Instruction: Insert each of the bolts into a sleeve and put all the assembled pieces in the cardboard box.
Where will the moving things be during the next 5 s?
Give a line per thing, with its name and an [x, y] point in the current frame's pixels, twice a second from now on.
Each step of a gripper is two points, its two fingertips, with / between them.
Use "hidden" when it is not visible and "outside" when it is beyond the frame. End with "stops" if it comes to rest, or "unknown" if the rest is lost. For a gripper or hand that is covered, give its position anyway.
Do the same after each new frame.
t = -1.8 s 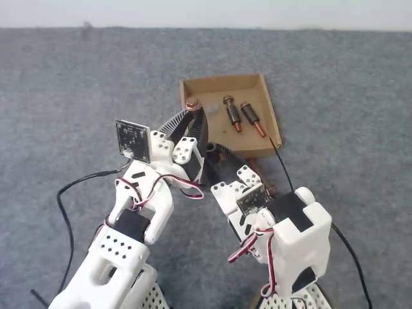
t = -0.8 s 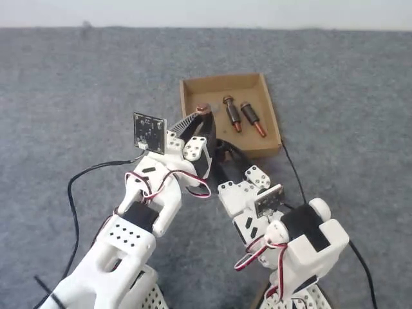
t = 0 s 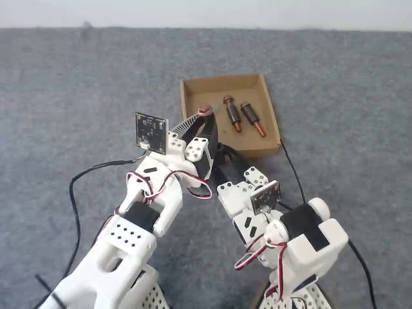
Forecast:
copper bolt: [206, 121] [209, 122] [212, 127] [214, 142] [218, 147] [226, 150] [231, 149] [241, 145] [248, 136] [257, 118] hidden
black sleeve: [218, 152] [218, 153] [219, 152] hidden [219, 151] [226, 150] [230, 148] [241, 143] [247, 133] [256, 114] hidden
left gripper: [200, 115]/[212, 113] [203, 117]/[215, 115] [207, 121]/[219, 121] [209, 136]/[220, 137] [209, 138]/[225, 143] [191, 133]/[209, 140] [145, 127]/[152, 127] [115, 155]/[120, 154] [115, 172]/[120, 171] [116, 175]/[122, 174] [116, 175]/[122, 174]
right gripper: [212, 153]/[224, 146] [212, 153]/[225, 147] [212, 153]/[225, 146] [212, 153]/[225, 147] [214, 152]/[227, 147] [220, 150]/[233, 145] [224, 148]/[238, 143] [234, 142]/[249, 138] [239, 132]/[254, 127] [248, 114]/[263, 109] [248, 104]/[262, 100]

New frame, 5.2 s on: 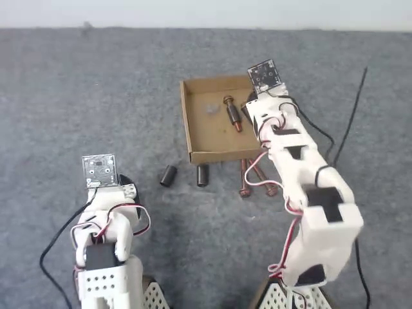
left gripper: [116, 175]/[122, 174] [116, 175]/[122, 174] [116, 175]/[122, 174] [116, 175]/[122, 174] [116, 175]/[122, 174] [116, 175]/[122, 174] [116, 175]/[122, 174] [116, 175]/[122, 174] [116, 175]/[122, 174] [116, 175]/[122, 174] [121, 166]/[127, 165]
right gripper: [249, 101]/[263, 97] [248, 105]/[265, 100] [232, 127]/[247, 121] [215, 148]/[230, 141] [199, 170]/[212, 162] [195, 178]/[211, 171] [195, 179]/[211, 172] [195, 177]/[209, 171] [206, 175]/[219, 169] [263, 165]/[276, 162] [292, 170]/[305, 170]

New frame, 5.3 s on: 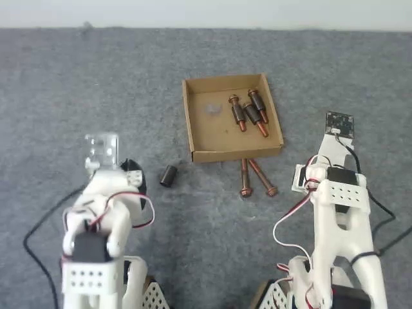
copper bolt: [245, 176] [245, 176] hidden hidden hidden [230, 195] [222, 199] [221, 200] hidden [222, 185] [217, 184]
left gripper: [124, 161]/[129, 160] [185, 169]/[192, 169] [213, 173]/[224, 174] [230, 176]/[245, 178] [236, 181]/[249, 184] [228, 189]/[236, 196] [212, 186]/[221, 198] [204, 193]/[214, 205] [213, 200]/[224, 211] [213, 185]/[225, 194] [206, 178]/[221, 183]

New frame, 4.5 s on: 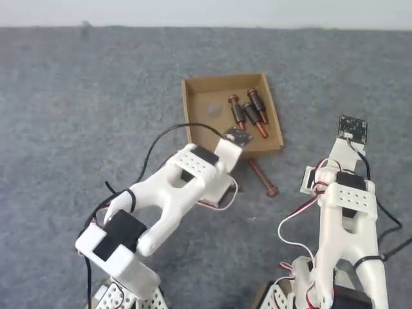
copper bolt: [222, 185] [217, 184] [216, 183] [216, 182] [216, 180] [215, 177] [215, 175] [214, 178] [211, 182] stops
left gripper: [213, 184]/[225, 192] [205, 178]/[221, 182] [203, 178]/[222, 179] [204, 177]/[222, 177] [205, 175]/[222, 174] [206, 174]/[225, 170] [205, 173]/[228, 165] [202, 174]/[221, 168] [198, 175]/[210, 172] [190, 173]/[205, 170] [194, 176]/[217, 168]

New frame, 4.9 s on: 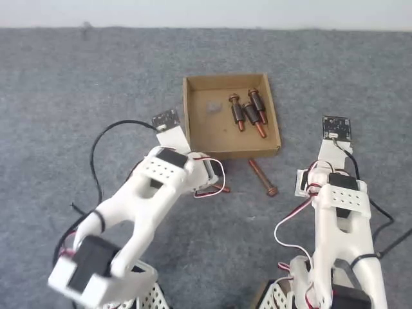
copper bolt: [210, 183] [204, 187] [198, 191] [192, 195] [193, 195] [193, 195] [193, 195] [189, 191] [185, 187] [182, 185] [181, 185]
left gripper: [194, 175]/[218, 167] [193, 177]/[215, 173] [191, 179]/[213, 178] [190, 182]/[210, 184] [191, 181]/[209, 183] [192, 180]/[208, 182] [192, 180]/[207, 180] [187, 177]/[200, 177] [181, 175]/[192, 174] [178, 174]/[188, 173] [178, 173]/[187, 173]
right gripper: [308, 177]/[321, 178] [308, 177]/[321, 178] [308, 177]/[321, 178] [308, 177]/[321, 178] [308, 177]/[321, 178] [308, 177]/[321, 178] [308, 177]/[321, 178] [305, 176]/[318, 177] [301, 175]/[314, 176] [294, 154]/[308, 153] [281, 124]/[296, 122]

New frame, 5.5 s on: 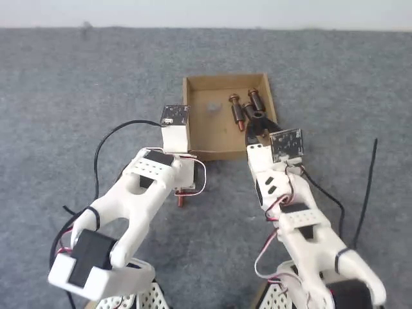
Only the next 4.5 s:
copper bolt: [258, 106] [258, 106] [258, 106] [256, 106] [254, 106] [252, 107] [244, 108] stops
black sleeve: [257, 102] [257, 102] [257, 102] [255, 103] [253, 103] [250, 103] [243, 105] stops
black sleeve: [259, 120] [256, 115] [262, 138] [250, 144] [238, 150] [226, 156] stops
copper bolt: [181, 185] [181, 185] [180, 184] [180, 162] [181, 141] [181, 119] [203, 129] [212, 139] [215, 131] [217, 131]
bolt with sleeve: [238, 113] [238, 113] [238, 113] [235, 112] [232, 112] [229, 111] [223, 112] stops
bolt with sleeve: [254, 119] [254, 119] [254, 119] [252, 119] [250, 120] [247, 120] [241, 122] stops
left gripper: [177, 174]/[187, 174] [177, 174]/[187, 174] [176, 173]/[186, 173] [176, 153]/[186, 153] [176, 133]/[186, 133] [176, 114]/[187, 113] [200, 121]/[212, 121] [211, 128]/[223, 130] [209, 123]/[221, 124] [210, 124]/[223, 125]
right gripper: [251, 122]/[266, 118] [248, 116]/[264, 113] [254, 138]/[270, 135] [243, 144]/[257, 141] [231, 151]/[245, 147] [220, 158]/[233, 153] stops

